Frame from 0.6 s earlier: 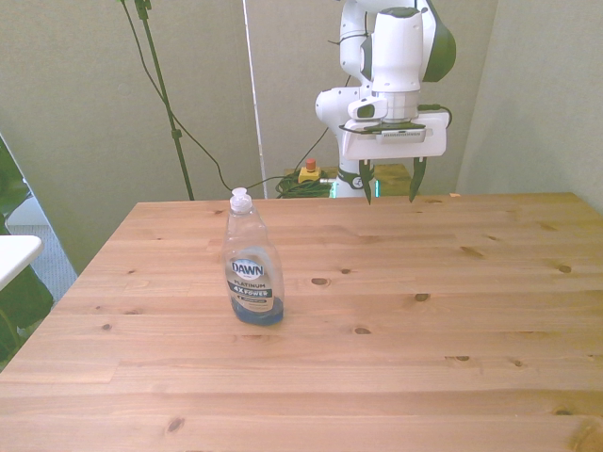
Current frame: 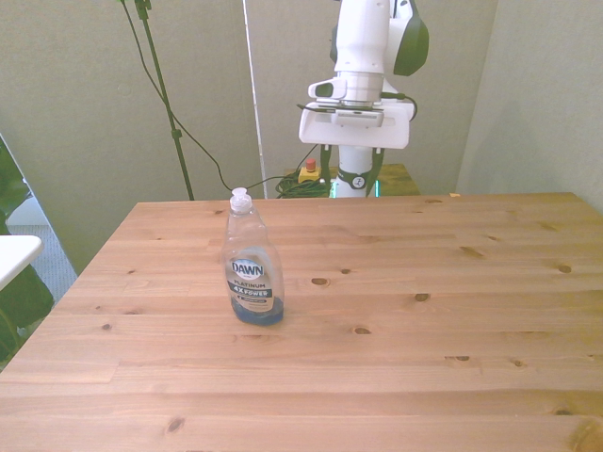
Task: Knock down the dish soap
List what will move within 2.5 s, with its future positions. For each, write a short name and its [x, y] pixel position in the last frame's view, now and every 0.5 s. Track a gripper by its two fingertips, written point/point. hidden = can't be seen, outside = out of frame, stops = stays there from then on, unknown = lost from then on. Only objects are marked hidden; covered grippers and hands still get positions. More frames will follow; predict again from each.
clear Dawn dish soap bottle: [253, 266] [253, 266] [253, 266] [244, 282] [221, 338] [205, 385]
robot gripper: [327, 194]/[367, 197] [300, 209]/[322, 211] [273, 224]/[278, 225] [236, 248]/[240, 249] [194, 279]/[199, 281] [176, 292]/[181, 294]

